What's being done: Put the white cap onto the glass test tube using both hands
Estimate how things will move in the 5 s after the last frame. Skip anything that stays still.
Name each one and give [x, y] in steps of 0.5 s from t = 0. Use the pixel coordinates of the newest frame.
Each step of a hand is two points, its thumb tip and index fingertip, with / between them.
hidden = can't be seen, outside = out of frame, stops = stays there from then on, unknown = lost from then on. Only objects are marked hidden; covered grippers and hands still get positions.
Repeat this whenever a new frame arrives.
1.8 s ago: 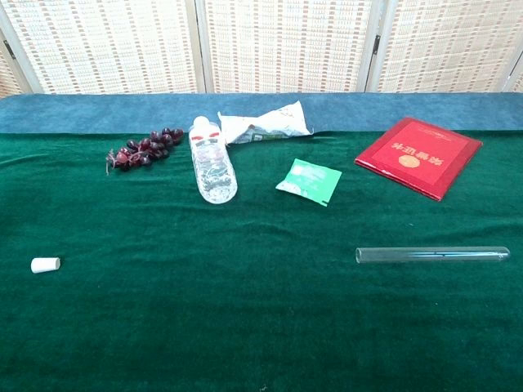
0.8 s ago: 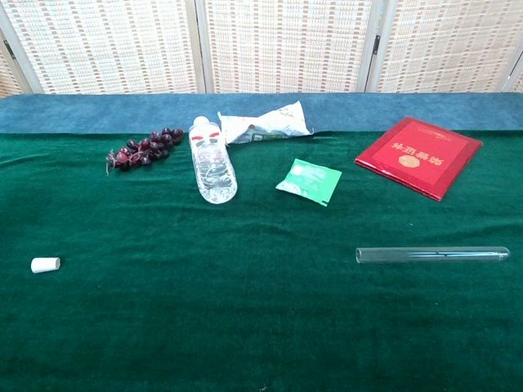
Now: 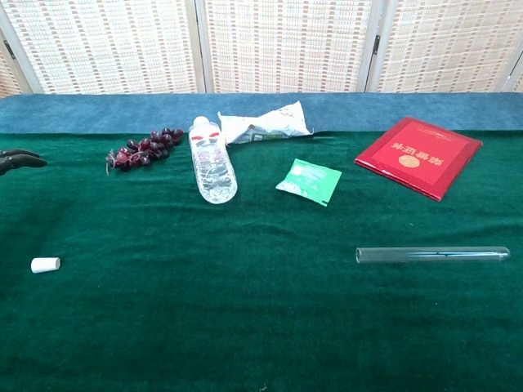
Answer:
white cap: [46, 265] [46, 265] [51, 264] [62, 261] [65, 261] [65, 261] [65, 261] [65, 261] [65, 260] stops
left robot hand: [0, 253]/[47, 163] [17, 262]/[63, 172] [42, 260]/[85, 174] [56, 251]/[99, 167] [61, 241]/[105, 153] [52, 248]/[92, 183] [60, 257]/[85, 221] [68, 265]/[81, 243] [64, 266]/[75, 250] [62, 262]/[70, 252] [64, 258]/[70, 249]

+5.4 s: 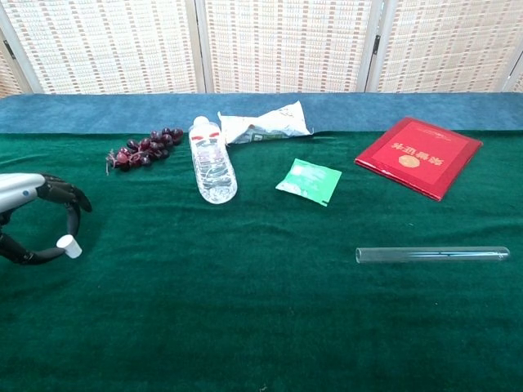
white cap: [69, 246] [52, 197] [47, 209] [46, 218] [46, 222] [45, 226] [42, 223] [43, 189] [65, 108] [106, 52] [137, 57]
glass test tube: [432, 255] [432, 255] [432, 255] [432, 255] [432, 255] [432, 255] [429, 251] [410, 229] [338, 170] [243, 133] [230, 129]
left robot hand: [66, 248]/[71, 238] [47, 200]/[52, 187] [43, 212]/[47, 199] [41, 221]/[46, 209] [40, 226]/[47, 213] [40, 229]/[46, 216] [37, 226]/[43, 213] [38, 192]/[43, 180] [58, 112]/[62, 96] [98, 54]/[102, 38] [129, 60]/[133, 43]
right robot hand: outside [521, 159]/[496, 118] [463, 220]/[436, 183] [445, 246]/[436, 222] [438, 257]/[429, 236] [431, 265]/[424, 247] [427, 259]/[424, 245] [409, 236]/[408, 221] [341, 180]/[339, 163] [247, 143]/[250, 132] [233, 140]/[238, 129]

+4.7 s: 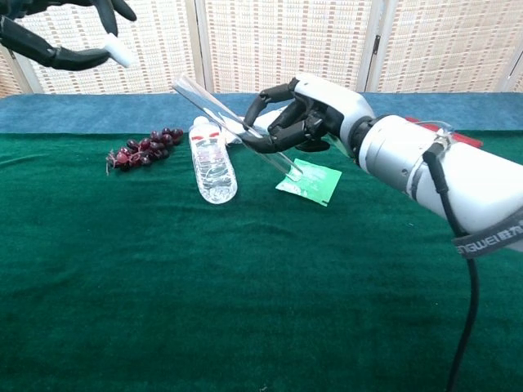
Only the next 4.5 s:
white cap: [119, 51] [149, 61] [149, 61] [147, 62] [150, 63] [151, 63] [158, 93] [183, 176] [193, 229] [197, 240]
glass test tube: [238, 129] [225, 129] [223, 128] [222, 127] [220, 123] [218, 122] [232, 136] [258, 189] [266, 232] [266, 234]
left robot hand: [110, 54]/[114, 37] [141, 64]/[145, 47] [141, 64]/[145, 47] [140, 65]/[144, 48] [142, 66]/[146, 48] [144, 67]/[149, 51] [132, 81]/[151, 41] [101, 103]/[127, 44] [73, 112]/[97, 55] [62, 112]/[85, 54]
right robot hand: [241, 138]/[246, 128] [228, 142]/[233, 129] [227, 139]/[232, 127] [226, 139]/[231, 126] [223, 134]/[227, 122] [218, 131]/[222, 120] [229, 142]/[233, 130] [256, 198]/[257, 184] [263, 238]/[263, 223] [269, 236]/[261, 208]

